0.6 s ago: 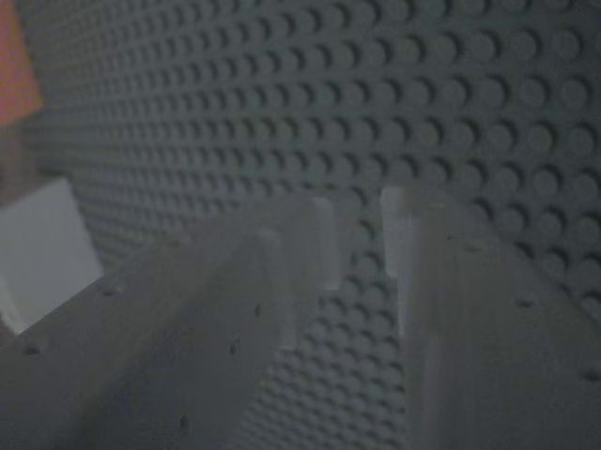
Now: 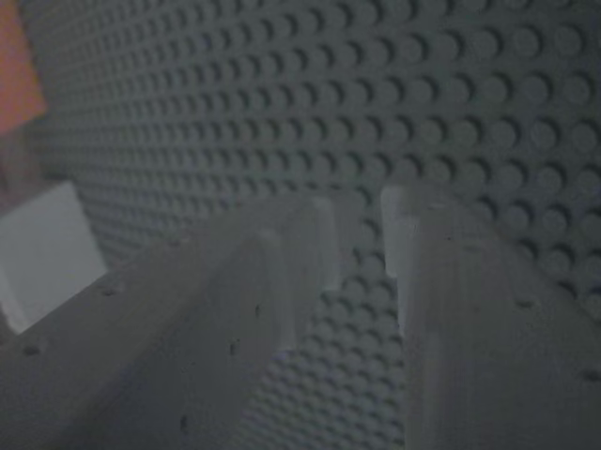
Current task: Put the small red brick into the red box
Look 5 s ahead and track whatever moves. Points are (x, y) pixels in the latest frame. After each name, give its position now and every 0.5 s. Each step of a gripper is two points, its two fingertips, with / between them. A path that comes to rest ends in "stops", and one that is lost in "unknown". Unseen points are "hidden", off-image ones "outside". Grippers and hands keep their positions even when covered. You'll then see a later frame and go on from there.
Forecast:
small red brick: hidden hidden (351, 17) (286, 105) (276, 142) (266, 179) (267, 208) (318, 208) stops
gripper: (349, 204)/(391, 199) (282, 202)/(391, 199) (211, 201)/(391, 199) (125, 204)/(391, 199) (132, 205)/(391, 199) (139, 206)/(391, 199) (162, 206)/(391, 199) (252, 202)/(393, 199) (252, 202)/(393, 199) (252, 202)/(393, 199) (245, 202)/(392, 199)

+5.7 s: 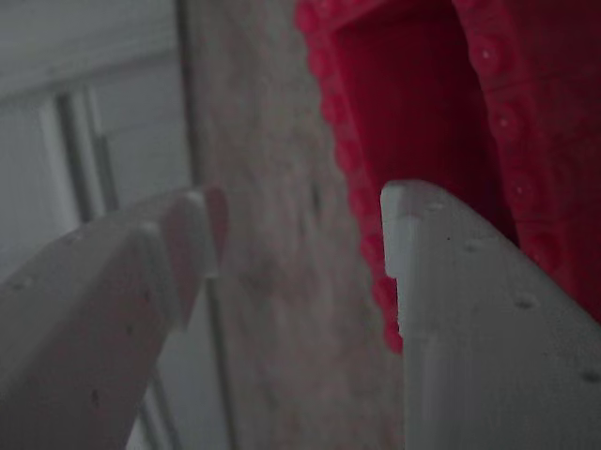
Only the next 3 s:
gripper: (220, 201)/(391, 199) (263, 202)/(391, 199) (306, 203)/(391, 199) (349, 204)/(391, 199) stops

